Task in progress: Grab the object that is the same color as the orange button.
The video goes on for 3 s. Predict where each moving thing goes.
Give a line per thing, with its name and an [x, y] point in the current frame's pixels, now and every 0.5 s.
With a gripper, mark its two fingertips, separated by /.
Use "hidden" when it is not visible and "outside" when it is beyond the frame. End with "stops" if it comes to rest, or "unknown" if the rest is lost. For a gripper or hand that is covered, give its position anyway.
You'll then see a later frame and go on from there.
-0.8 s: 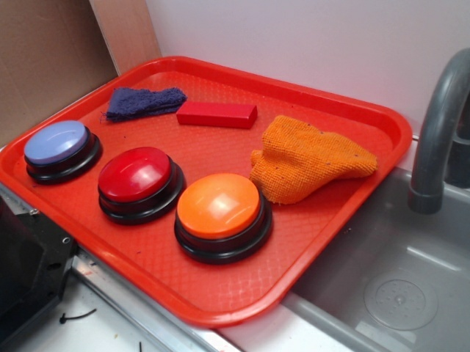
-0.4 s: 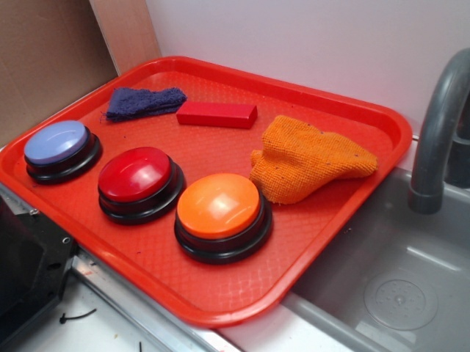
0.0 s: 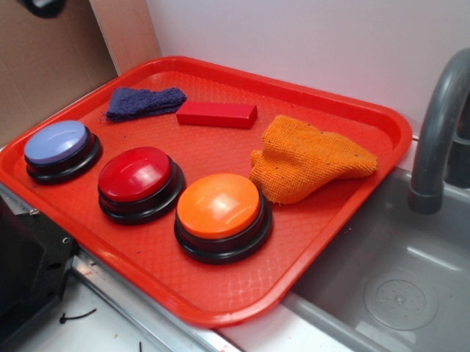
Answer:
orange cloth: [306, 158] [306, 158] [306, 160] [307, 164] [309, 164] [301, 145] [273, 105]
robot's right gripper: outside/[63, 9] [181, 42]/[193, 73] [272, 99]/[286, 130] [304, 151]/[308, 182] [319, 164]/[321, 192] [303, 159]/[306, 175] [225, 49]/[237, 54]

